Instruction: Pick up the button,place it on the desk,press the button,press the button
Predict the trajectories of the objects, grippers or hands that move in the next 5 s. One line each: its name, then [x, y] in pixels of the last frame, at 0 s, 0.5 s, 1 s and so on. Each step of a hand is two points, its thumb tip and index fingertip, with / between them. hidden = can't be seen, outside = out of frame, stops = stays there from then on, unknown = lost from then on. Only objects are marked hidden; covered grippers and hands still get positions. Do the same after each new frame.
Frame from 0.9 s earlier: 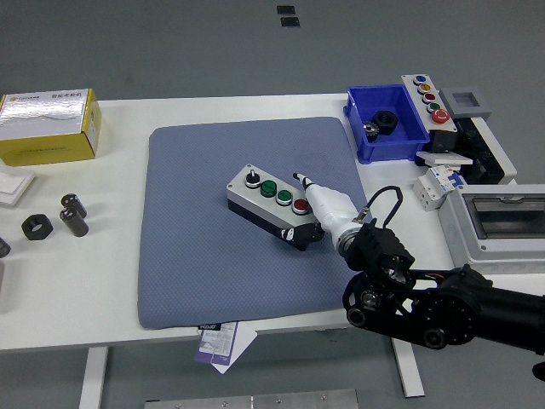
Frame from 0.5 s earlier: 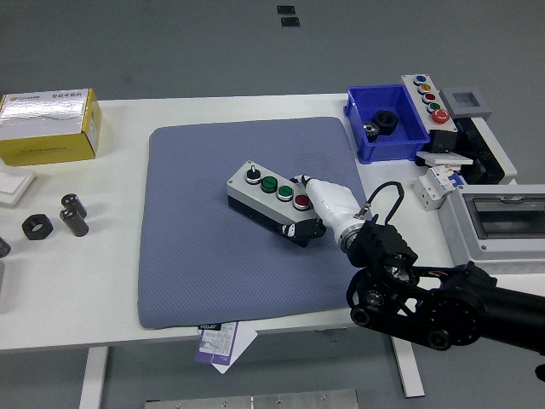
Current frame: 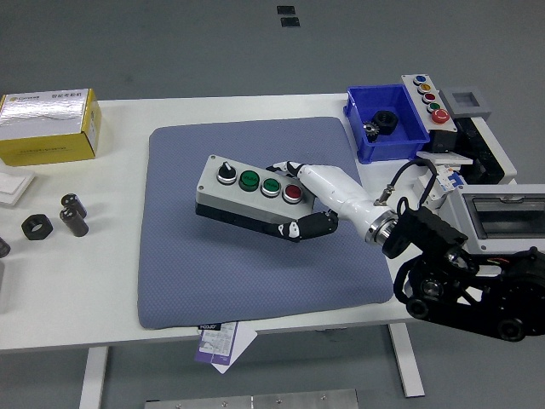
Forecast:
grey four-button control box: [254, 197] [242, 216] [251, 239] [261, 242] [270, 244] [269, 242] [269, 241] [274, 240] stops
white and black robot hand: [279, 229]/[267, 169] [272, 243]/[247, 185] [278, 261]/[260, 207] [278, 257]/[263, 212] [289, 257]/[278, 218] [290, 255]/[277, 211] [289, 252]/[276, 203] [293, 247]/[279, 196] [307, 224]/[292, 171] [355, 181]/[339, 132] [351, 222]/[328, 188]

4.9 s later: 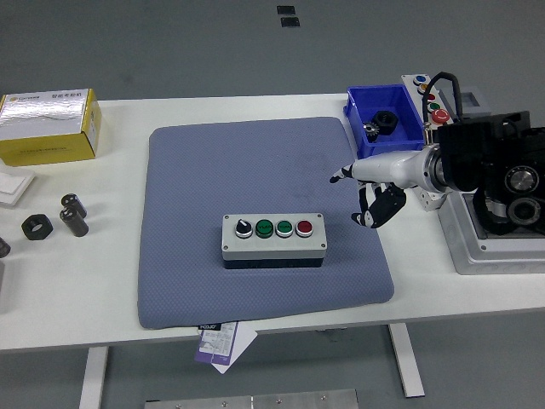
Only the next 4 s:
white and black robot hand: [353, 217]/[331, 181] [341, 239]/[313, 216] [329, 254]/[303, 228] [331, 243]/[307, 219] [335, 250]/[309, 221] [348, 182]/[337, 134] [383, 147]/[381, 100] [425, 156]/[426, 128] [428, 157]/[432, 129]

